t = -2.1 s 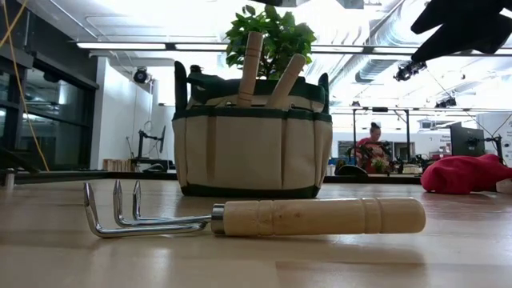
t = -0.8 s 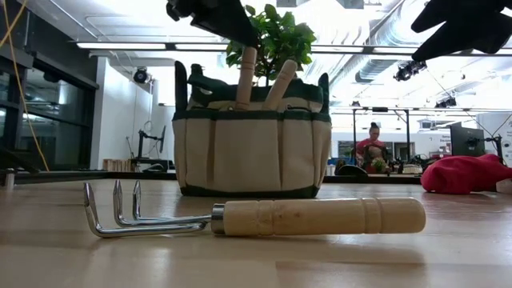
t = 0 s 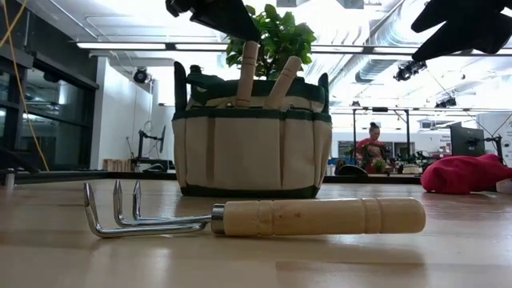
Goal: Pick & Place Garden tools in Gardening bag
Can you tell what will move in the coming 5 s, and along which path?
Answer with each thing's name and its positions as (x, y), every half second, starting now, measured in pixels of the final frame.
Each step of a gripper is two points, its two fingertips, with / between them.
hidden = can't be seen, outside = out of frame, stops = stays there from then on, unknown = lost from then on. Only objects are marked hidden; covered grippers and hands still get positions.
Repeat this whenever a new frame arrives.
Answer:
wooden-handled hand rake: (258, 216) (258, 216) (258, 216) (258, 216) (258, 216) (258, 216) (258, 216) (258, 216) (258, 216) (276, 221) (262, 197)
robot's left gripper: (256, 39)/(256, 39) (256, 37)/(256, 37) outside outside (249, 23)/outside (273, 113)/(261, 96) (283, 184)/(266, 188) (276, 202)/(257, 216) (269, 216)/(251, 234) (269, 230)/(259, 241) (262, 205)/(257, 208)

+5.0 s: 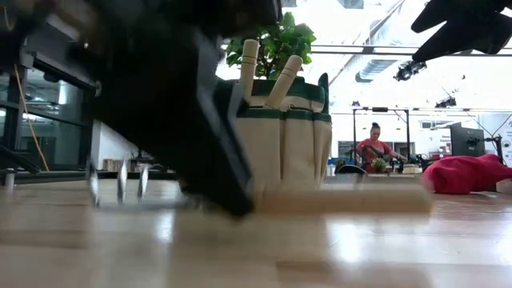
wooden-handled hand rake: (262, 197) (258, 44) (203, 2) hidden (277, 54) (270, 65) hidden hidden hidden hidden hidden
robot's left gripper: (262, 205)/(257, 208) (270, 58)/(266, 49) outside outside (292, 23)/(295, 22) (271, 68)/(273, 68) (260, 86)/(262, 87) (260, 104)/(261, 105) (258, 110)/(259, 111) (258, 108)/(259, 111) (257, 95)/(259, 97)

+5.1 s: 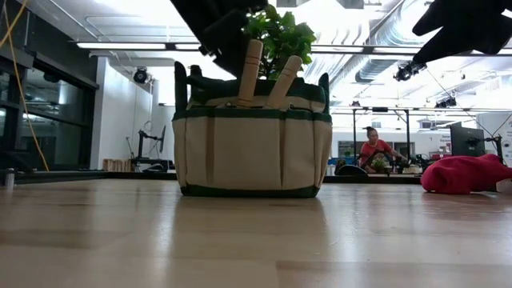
red gardening gloves: (469, 174) (469, 174) (469, 174) (469, 174) (469, 174) (469, 174) (470, 175) (476, 178) (472, 168) (443, 126) (411, 74)
robot's left gripper: (255, 87)/(258, 89) (239, 55)/(243, 54) (218, 37)/(220, 37) (185, 37)/(186, 38) (158, 33)/(158, 34) (139, 20)/(138, 21) (136, 20)/(135, 20) (134, 22)/(133, 22) (135, 21)/(134, 21) (135, 21)/(135, 21) (138, 19)/(138, 19)
robot's right gripper: (415, 34)/(415, 59) (455, 74)/(450, 88) (470, 109)/(487, 106) (474, 122)/(470, 113) (475, 130)/(459, 126) (471, 150)/(451, 145) (470, 170)/(450, 166) (478, 185)/(469, 182) (479, 179)/(477, 179) (458, 139)/(456, 139) (407, 72)/(405, 75)

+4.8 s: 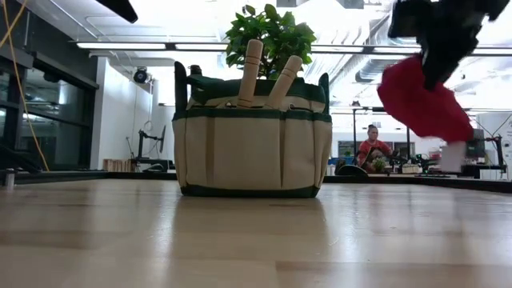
red gardening gloves: (425, 101) (389, 33) (325, 13) (279, 31) (256, 55) (262, 68) (262, 69) hidden hidden hidden hidden
robot's left gripper: (137, 20)/(137, 19) (139, 19)/(139, 18) (139, 18)/(139, 17) (139, 18)/(139, 17) (139, 18)/(139, 17) (134, 42)/(134, 43) (137, 40)/(137, 41) (135, 42)/(135, 41) (135, 35)/(135, 32) (136, 23)/(133, 13) (133, 17)/(123, 2)
robot's right gripper: (420, 98)/(419, 100) (391, 17)/(390, 21) outside (269, 1)/(270, 4) (252, 52)/(253, 54) (268, 72)/(268, 73) (267, 69)/(268, 75) (267, 67)/(268, 77) (286, 67)/(284, 81) (339, 6)/(325, 33) (387, 11)/(371, 41)

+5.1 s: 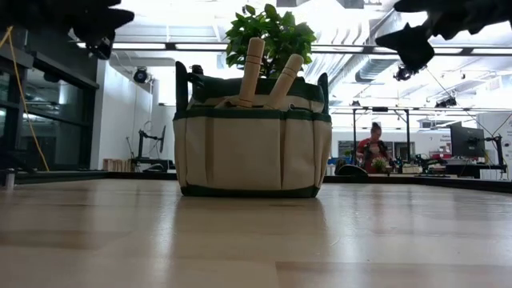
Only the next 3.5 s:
robot's left gripper: (133, 15)/(122, 1) (138, 53)/(128, 43) (136, 76)/(127, 69) (139, 73)/(132, 68) (136, 71)/(130, 65) (125, 62)/(115, 56) stops
robot's right gripper: (392, 9)/(375, 40) (403, 16)/(384, 46) (401, 29)/(384, 54) (398, 52)/(383, 76) (395, 76)/(384, 95) (392, 87)/(385, 101) stops

